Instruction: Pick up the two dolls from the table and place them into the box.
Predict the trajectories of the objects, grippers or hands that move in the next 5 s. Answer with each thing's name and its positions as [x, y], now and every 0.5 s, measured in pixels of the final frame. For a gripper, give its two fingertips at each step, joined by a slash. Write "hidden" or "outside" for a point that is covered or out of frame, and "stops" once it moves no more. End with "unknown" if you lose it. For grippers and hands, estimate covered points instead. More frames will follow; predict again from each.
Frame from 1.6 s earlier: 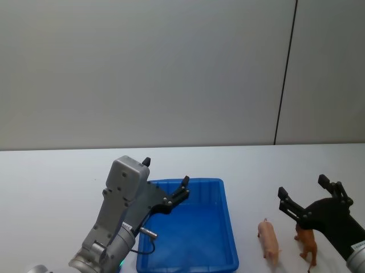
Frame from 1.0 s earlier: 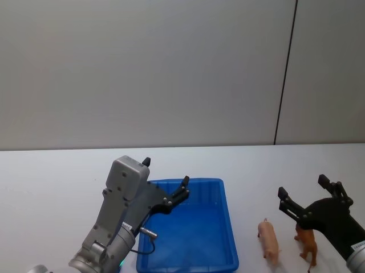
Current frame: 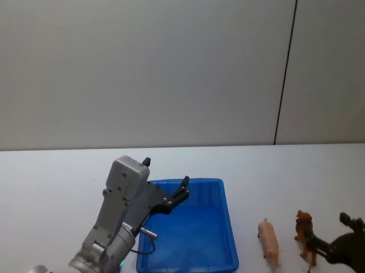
brown toy lion: [306, 236] [306, 236] [306, 236] [304, 229] [301, 212] [279, 183] [231, 186] [183, 236] [164, 248] stops
robot's right gripper: [305, 230]/[340, 217] [306, 249]/[339, 236] [301, 252]/[327, 242] [301, 247]/[312, 242] [300, 225]/[309, 221] [279, 199]/[288, 194] [232, 197]/[240, 190] [195, 206]/[210, 193] [199, 210]/[226, 188] [234, 217]/[262, 198] [254, 234]/[282, 217]

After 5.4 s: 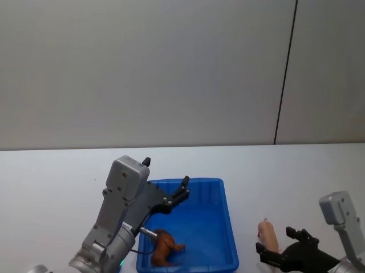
pink toy pig: [269, 241] [269, 241] [268, 229] [250, 222] [222, 216] [186, 234] [189, 234] stops
robot's left gripper: [148, 160]/[185, 178] [148, 160]/[185, 178] [148, 160]/[185, 178] [148, 160]/[185, 178] [148, 160]/[185, 178] [148, 160]/[185, 178] [148, 160]/[185, 178] [147, 161]/[184, 179] [122, 173]/[159, 190] [96, 202]/[133, 218] [84, 227]/[120, 242]
robot's right gripper: [258, 246]/[286, 231] [259, 249]/[279, 239] [264, 241]/[274, 236] [259, 215]/[270, 209] [228, 196]/[239, 188] [195, 201]/[216, 185] [217, 203]/[245, 183] [253, 211]/[280, 191] [263, 213]/[291, 193] [266, 214]/[294, 194] [266, 214]/[295, 194]

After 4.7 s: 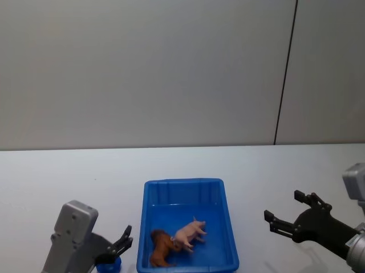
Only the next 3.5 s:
round blue toy: [109, 263] [109, 263] [109, 263] [109, 259] [107, 238] [129, 219] [166, 220] [178, 236]
robot's left gripper: [90, 214]/[126, 229] [83, 235]/[119, 249] [86, 251]/[120, 265] [95, 258]/[119, 269] [97, 242]/[113, 250] [117, 209]/[130, 217] [154, 193]/[177, 210] [157, 181]/[188, 206]

